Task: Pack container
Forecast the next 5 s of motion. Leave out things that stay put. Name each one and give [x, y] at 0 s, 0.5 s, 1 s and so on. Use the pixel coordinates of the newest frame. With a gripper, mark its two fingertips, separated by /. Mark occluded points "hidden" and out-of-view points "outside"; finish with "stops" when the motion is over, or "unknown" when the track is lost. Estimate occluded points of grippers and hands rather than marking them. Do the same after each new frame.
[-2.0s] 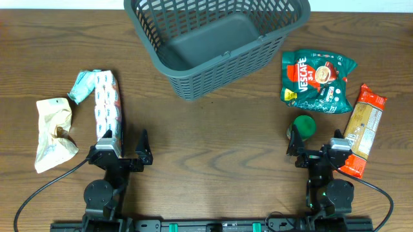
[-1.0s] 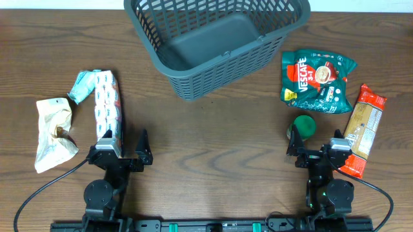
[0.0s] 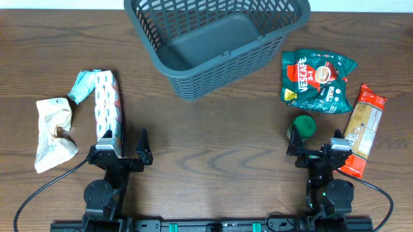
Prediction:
robot's left gripper: [111, 130]/[144, 131] [111, 130]/[144, 131] [111, 130]/[144, 131] [111, 131]/[144, 131] [94, 106]/[134, 104] [101, 81]/[126, 81] [123, 71]/[124, 71] [180, 78]/[181, 78] [189, 93]/[190, 93] [197, 91]/[197, 91] [196, 88]/[196, 88]
robot's right gripper: [300, 127]/[334, 131] [300, 127]/[334, 131] [299, 127]/[333, 131] [290, 129]/[320, 131] [296, 111]/[334, 110] [321, 61]/[321, 61] [318, 21]/[318, 21] [291, 10]/[291, 10] [287, 12]/[287, 12] [285, 16]/[285, 16] [279, 23]/[279, 23]

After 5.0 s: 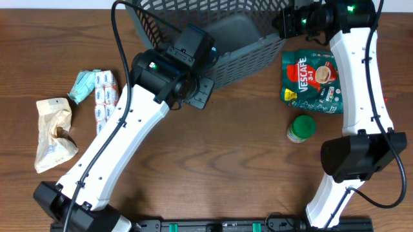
grey plastic basket: [216, 40] [220, 40] [223, 39] stops
robot's left gripper: [196, 88]/[196, 88] [187, 79]/[188, 79] [178, 73]/[178, 73] [174, 68]/[175, 69] [171, 67]/[175, 68] [171, 66]/[175, 68] [171, 63]/[176, 65] [167, 62]/[177, 65] [135, 57]/[172, 69] [84, 67]/[127, 65] [56, 72]/[98, 63]
robot's right gripper: [279, 23]/[279, 23] [272, 33]/[272, 33] [260, 39]/[260, 39] [259, 44]/[259, 44] [260, 41]/[260, 41] [262, 38]/[262, 38] [259, 47]/[259, 47] [258, 45]/[264, 43] [248, 14]/[281, 3] [373, 30]/outside outside

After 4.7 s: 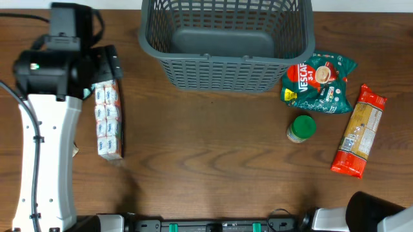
green Nescafe coffee bag: [317, 81] [317, 81] [317, 81] [318, 81] [321, 79] [324, 78] [351, 33] [293, 12] [223, 21] [225, 37] [227, 43]
robot's right gripper: outside [383, 50]/outside [350, 62]/[376, 71] [321, 80]/[343, 86] [323, 86]/[329, 88] [332, 84]/[334, 85] [406, 18]/[411, 19] outside [237, 6]/[239, 2] [237, 38]/[239, 34] [229, 49]/[244, 26]

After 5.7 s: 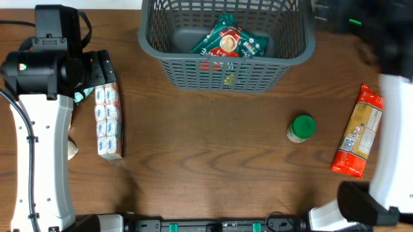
orange spaghetti packet: [360, 131] [360, 131] [360, 131] [360, 131] [358, 131] [357, 128] [358, 111] [354, 62] [299, 23] [253, 33] [226, 49]
robot's right gripper: [336, 12]/[383, 16] [408, 83]/outside [374, 113]/[406, 133] [352, 125]/[381, 142] [348, 125]/[375, 140] [350, 126]/[367, 135] [354, 124]/[355, 124] [364, 46]/[365, 46] outside [232, 21]/[232, 20] [228, 50]/[235, 35]

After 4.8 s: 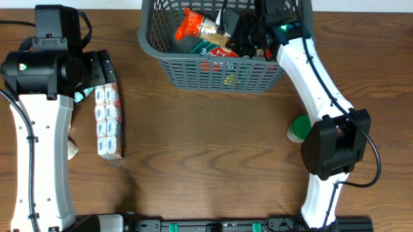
orange spaghetti packet: [225, 39] [227, 64] stops
small jar with green lid: [301, 128] [301, 128] [301, 128] [301, 128] [301, 128] [301, 128] [301, 129] [302, 130] [303, 129] [323, 85] [317, 39]
robot's right gripper: [232, 41]/[232, 40] [225, 56]/[239, 31] outside [338, 55]/[376, 75] [312, 94]/[347, 111] [299, 107]/[329, 122] [293, 122]/[320, 136] [296, 128]/[314, 137] [297, 127]/[313, 136] [318, 77]/[337, 86] [347, 6]/[374, 12]

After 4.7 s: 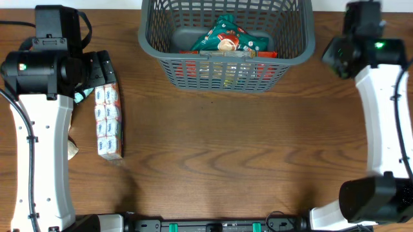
small jar with green lid: [336, 57] [305, 27] [270, 14] [255, 34] [248, 48] stops
long white tissue multipack: [108, 115] [108, 115] [108, 115] [108, 115] [108, 115] [108, 115] [108, 115] [108, 115] [108, 115] [109, 115] [96, 91]
robot's left gripper: [60, 78]/[102, 70] [60, 78]/[102, 70] [60, 78]/[102, 70] [60, 78]/[102, 70] [60, 78]/[103, 71] [60, 80]/[103, 73] [42, 96]/[84, 86] [87, 118]/[119, 113] [96, 120]/[126, 118] [104, 123]/[126, 122] [108, 125]/[118, 124]
robot's right gripper: [340, 48]/[361, 59] [310, 8]/[338, 2] [261, 17]/[279, 0] [245, 49]/[258, 35] [241, 51]/[262, 32] outside [389, 39]/outside [368, 54]/[406, 73] [365, 55]/[402, 74] stops

